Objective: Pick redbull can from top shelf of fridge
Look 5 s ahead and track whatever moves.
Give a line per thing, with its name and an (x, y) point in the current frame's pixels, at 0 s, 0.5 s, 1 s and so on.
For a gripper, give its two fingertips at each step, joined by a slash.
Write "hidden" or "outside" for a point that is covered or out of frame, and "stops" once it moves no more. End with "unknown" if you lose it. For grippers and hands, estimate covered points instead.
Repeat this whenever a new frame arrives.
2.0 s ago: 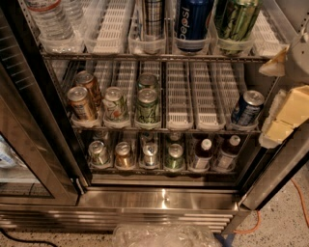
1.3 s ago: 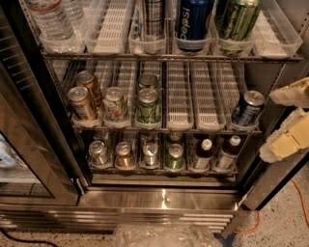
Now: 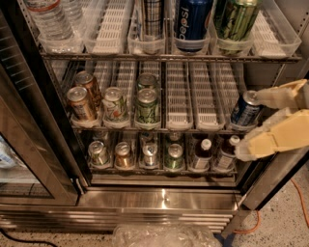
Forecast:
robot gripper: (237, 152)/(256, 96) (200, 145)/(237, 91) (168, 140)/(218, 85) (165, 121)/(226, 67) (161, 112)/(225, 59) (152, 103)/(216, 52) (137, 86)/(210, 38) (126, 76)/(208, 27) (120, 77)/(204, 23) (116, 71)/(204, 26) (113, 65)/(204, 29)

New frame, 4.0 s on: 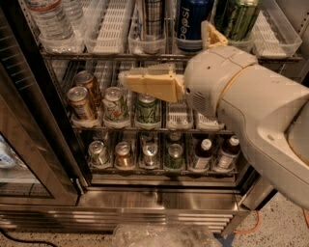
robot gripper: (120, 77)/(204, 23) (116, 71)/(204, 26) (113, 65)/(204, 29) (113, 60)/(207, 30) (115, 54)/(211, 21) (113, 56)/(209, 18) (112, 61)/(208, 25) (116, 66)/(211, 35) (125, 70)/(219, 37) (123, 73)/(216, 41) (127, 79)/(216, 48)

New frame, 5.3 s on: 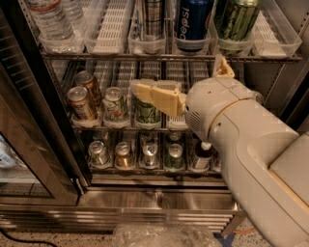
robot gripper: (131, 84)/(218, 55) (128, 76)/(219, 46) (135, 68)/(209, 43) (149, 59)/(195, 44) (156, 55)/(187, 45) (140, 62)/(202, 42) (142, 61)/(200, 43) (140, 57)/(196, 41) (141, 47)/(196, 30) (138, 41)/(193, 23) (129, 42)/(183, 22)

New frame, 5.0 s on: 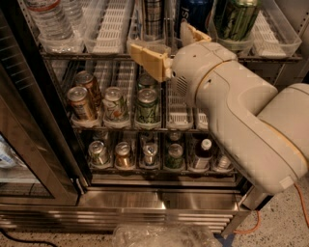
robot gripper: (129, 42)/(183, 22) (130, 38)/(185, 19) (130, 34)/(186, 14) (126, 34)/(182, 14) (122, 34)/(177, 14) (122, 33)/(176, 12) (123, 33)/(177, 12) (129, 29)/(171, 13) (126, 29)/(171, 12) (124, 30)/(171, 11) (124, 31)/(170, 12)

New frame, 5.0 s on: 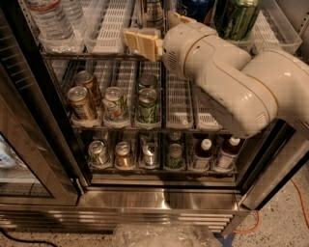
slim silver Red Bull can: (151, 22) (151, 22) (150, 22) (148, 21) (146, 20) (145, 19) (144, 16) (147, 13) (147, 12) (147, 11) (146, 6)
robot gripper: (124, 31)/(170, 12) (123, 28)/(166, 11) (124, 28)/(164, 11) (124, 27)/(162, 13) (125, 26)/(159, 13) (125, 24)/(156, 12) (124, 21)/(155, 8) (126, 17)/(158, 4) (125, 16)/(158, 3) (123, 14)/(158, 1) (120, 9)/(157, 0)

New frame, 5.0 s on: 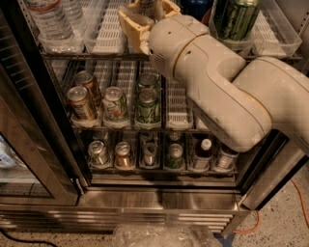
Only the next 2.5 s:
slim silver Red Bull can: (146, 6) (142, 14) (139, 25) (145, 33) (141, 58) (134, 80)
robot gripper: (120, 9)/(157, 0) (116, 21)/(154, 7) (117, 42)/(154, 26) (121, 53)/(162, 35) (114, 77)/(158, 57) (107, 97)/(152, 77)

